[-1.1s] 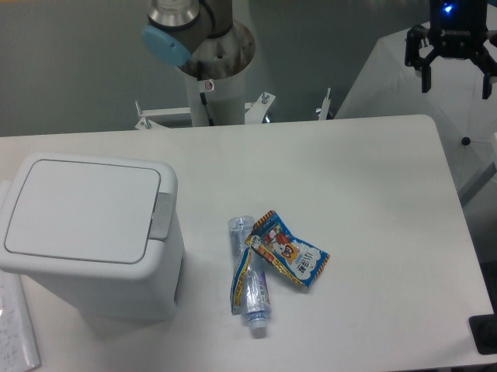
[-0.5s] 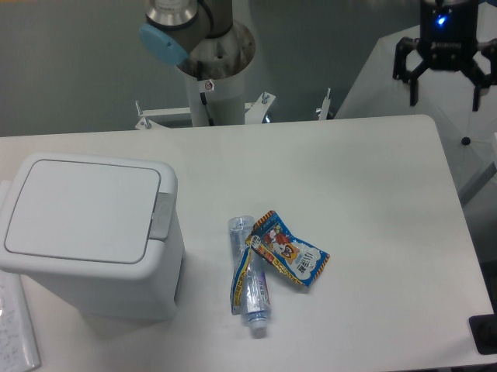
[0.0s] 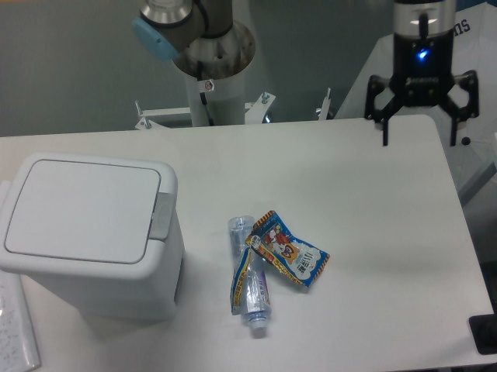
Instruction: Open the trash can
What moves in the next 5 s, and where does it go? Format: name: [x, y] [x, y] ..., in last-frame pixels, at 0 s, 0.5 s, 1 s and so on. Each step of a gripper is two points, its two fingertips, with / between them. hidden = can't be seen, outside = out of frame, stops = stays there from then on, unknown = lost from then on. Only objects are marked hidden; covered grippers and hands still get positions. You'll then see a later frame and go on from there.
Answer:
white trash can lid: [82, 211] [82, 211] [82, 211] [82, 211] [82, 211] [82, 211] [82, 211] [14, 174] [12, 176] stops
gripper: [451, 142]/[388, 143] [383, 190]/[324, 192] [329, 220]/[276, 227] [269, 227]/[213, 231] [242, 228]/[186, 232] [226, 226]/[169, 229] [224, 227]/[168, 229] [224, 227]/[169, 230] [245, 227]/[185, 228] [329, 216]/[271, 217] [377, 191]/[319, 191]

